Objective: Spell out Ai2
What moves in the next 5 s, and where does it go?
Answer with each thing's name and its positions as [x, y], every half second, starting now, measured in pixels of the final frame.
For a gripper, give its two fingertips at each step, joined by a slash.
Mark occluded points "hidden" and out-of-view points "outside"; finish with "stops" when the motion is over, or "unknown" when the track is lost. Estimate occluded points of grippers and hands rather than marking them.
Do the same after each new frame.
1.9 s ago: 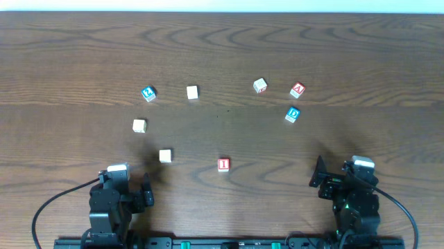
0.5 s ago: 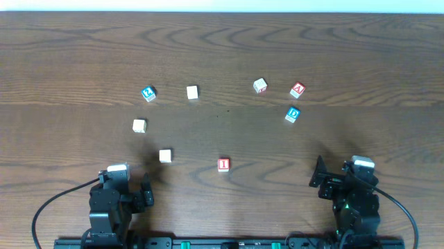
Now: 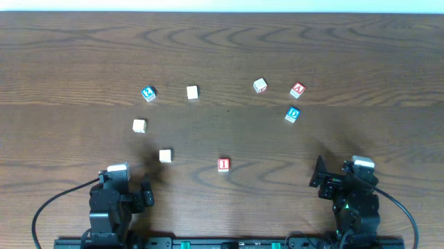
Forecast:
robot's right gripper: [320, 157]/[357, 163] [320, 157]/[357, 163] [320, 157]/[357, 163] [320, 139]/[356, 142] [294, 138]/[323, 129] [265, 126]/[289, 115] [212, 126]/[237, 113] [185, 146]/[215, 132] [195, 158]/[225, 145] [199, 166]/[229, 152] [211, 170]/[239, 163]

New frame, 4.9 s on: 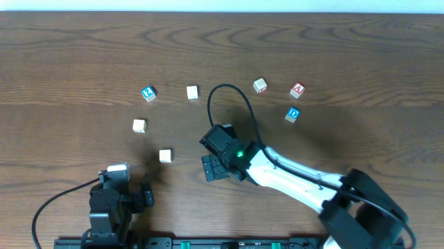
robot's right gripper: [209, 169]/[239, 161] [215, 168]/[235, 165] [218, 167]/[232, 165] [220, 167]/[231, 166] [222, 167]/[230, 165] [223, 167]/[231, 166] [216, 133]/[225, 132] [216, 104]/[224, 104] [221, 108]/[229, 108] [230, 102]/[237, 103] [226, 112]/[234, 112]

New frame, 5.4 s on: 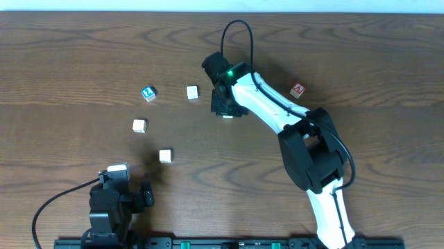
robot's right gripper: [224, 112]/[232, 112] [226, 108]/[234, 109] [224, 109]/[232, 110] [223, 109]/[231, 109] [223, 109]/[232, 109] [222, 109]/[233, 110] [220, 108]/[237, 109] [216, 101]/[233, 102] [216, 76]/[233, 77] [227, 82]/[227, 82] [219, 102]/[219, 102]

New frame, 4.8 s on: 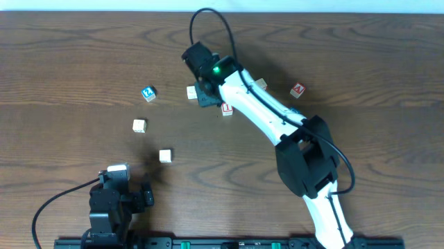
robot's right gripper: [216, 96]/[216, 96] [222, 107]/[222, 107] [218, 104]/[218, 104] [217, 108]/[217, 108] [219, 107]/[219, 107] [219, 106]/[219, 106] [221, 106]/[221, 106] [221, 105]/[221, 105] [216, 95]/[216, 95] [199, 79]/[199, 79] [199, 90]/[199, 90]

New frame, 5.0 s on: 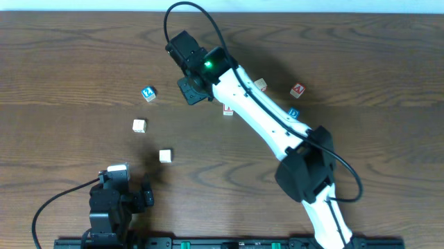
robot's right gripper: [199, 90]/[199, 90] [238, 85]/[238, 85] [323, 83]/[323, 83] [308, 98]/[308, 98] [302, 77]/[302, 77] [306, 66]/[306, 66] [304, 67]/[304, 67] [301, 81]/[305, 83] [298, 86]/[306, 91] [296, 84]/[305, 90] [295, 82]/[305, 89]

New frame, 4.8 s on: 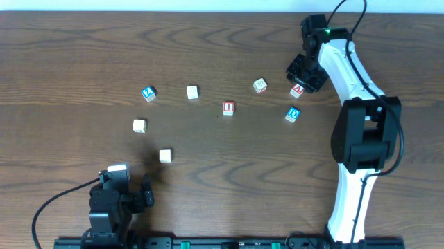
red letter A block: [298, 90] [298, 90] [298, 90] [298, 90] [298, 91] [298, 92] [298, 92] [298, 91] [297, 86] [294, 74] hidden
robot's right gripper: [295, 82]/[305, 89] [294, 81]/[305, 88] [294, 85]/[304, 92] [293, 85]/[304, 92] [292, 92]/[303, 99] [291, 91]/[302, 98] [291, 91]/[302, 97] [293, 93]/[300, 96] [293, 93]/[300, 97] [294, 80]/[301, 83] [255, 74]/[264, 75]

